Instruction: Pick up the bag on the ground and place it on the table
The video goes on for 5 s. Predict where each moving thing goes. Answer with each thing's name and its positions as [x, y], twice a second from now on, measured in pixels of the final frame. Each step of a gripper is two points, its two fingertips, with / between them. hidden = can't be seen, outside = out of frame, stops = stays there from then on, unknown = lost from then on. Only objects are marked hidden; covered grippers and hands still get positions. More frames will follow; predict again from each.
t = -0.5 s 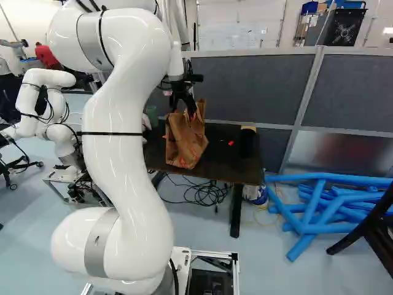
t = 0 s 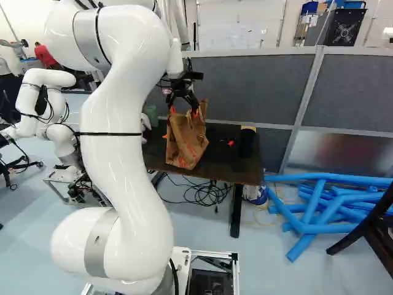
brown paper bag: [186, 138] [186, 138] [186, 138] [186, 138] [186, 138] [186, 138] [189, 131] [191, 124] [193, 118] [195, 113] [196, 112]
black gripper with orange fingertips: [174, 115]/[195, 117] [172, 110]/[194, 111] [171, 105]/[194, 106] [169, 100]/[193, 101] [166, 96]/[191, 98] stops

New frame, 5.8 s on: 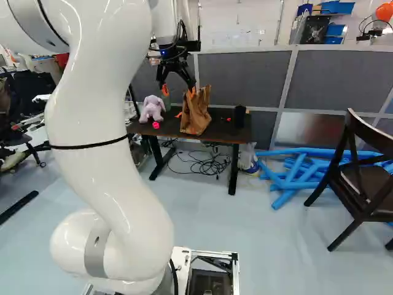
black gripper with orange fingertips: [166, 96]/[192, 98] [167, 98]/[193, 100] [168, 102]/[194, 104] [169, 107]/[195, 109] [170, 113]/[197, 115] [171, 119]/[197, 121] [172, 125]/[198, 127] [171, 130]/[198, 132] [170, 135]/[198, 137] [169, 138]/[197, 140] [168, 139]/[196, 141]

